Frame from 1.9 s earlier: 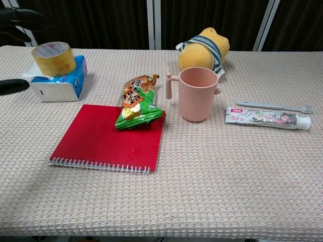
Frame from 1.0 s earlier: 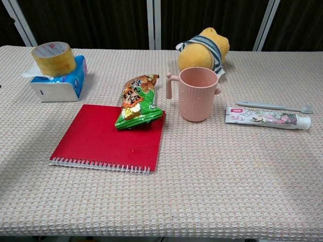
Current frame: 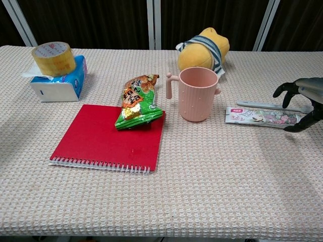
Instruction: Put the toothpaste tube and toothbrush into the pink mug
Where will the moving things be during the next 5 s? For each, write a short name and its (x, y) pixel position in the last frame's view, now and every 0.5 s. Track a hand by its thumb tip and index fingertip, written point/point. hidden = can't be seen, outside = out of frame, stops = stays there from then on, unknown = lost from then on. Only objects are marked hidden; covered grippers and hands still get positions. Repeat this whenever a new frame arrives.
floral toothpaste tube: (267, 118) (267, 118) (267, 118) (269, 118) (284, 101) hidden (250, 0) (245, 14) (229, 37) (214, 58) (205, 70)
right robot hand: (285, 129)/(275, 96) (276, 129)/(270, 107) (272, 130)/(267, 110) (270, 125)/(269, 109) (289, 109)/(289, 95) outside outside (255, 4)/(243, 4) (235, 25)/(222, 28) (215, 50)/(202, 54) (206, 67)/(192, 71)

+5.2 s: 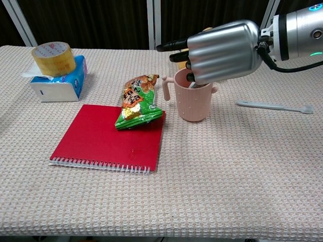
right robot hand: (203, 74)/(190, 78) (201, 76)/(187, 81) (201, 76)/(185, 82) (201, 74)/(183, 80) (197, 52)/(172, 60) (262, 19)/(267, 4) (301, 68)/(295, 48) (284, 99)/(278, 81) (272, 110)/(267, 94) (270, 113)/(266, 99) (270, 112)/(267, 101)

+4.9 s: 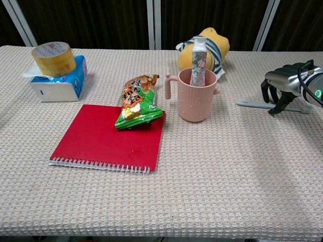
light grey toothbrush: (275, 107) (275, 107) (275, 107) (274, 106) (273, 105) (273, 101) (278, 68) (276, 14) (238, 4) (223, 25) hidden
right robot hand: (270, 112)/(267, 101) (270, 112)/(268, 102) (270, 111)/(268, 102) (269, 110)/(268, 102) (268, 108)/(268, 100) (266, 105)/(267, 97) (272, 73)/(274, 64) (280, 25)/(283, 12) outside (222, 23)/(209, 23) (210, 50)/(193, 52)

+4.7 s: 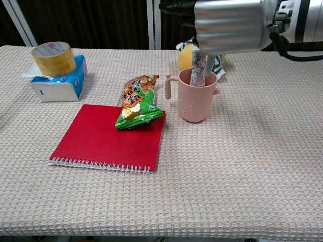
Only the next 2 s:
light grey toothbrush: (216, 40) hidden hidden (213, 79) (213, 79)
right robot hand: (215, 40)/(199, 43) (207, 58)/(188, 61) (197, 65)/(175, 67) (188, 45)/(160, 49) outside

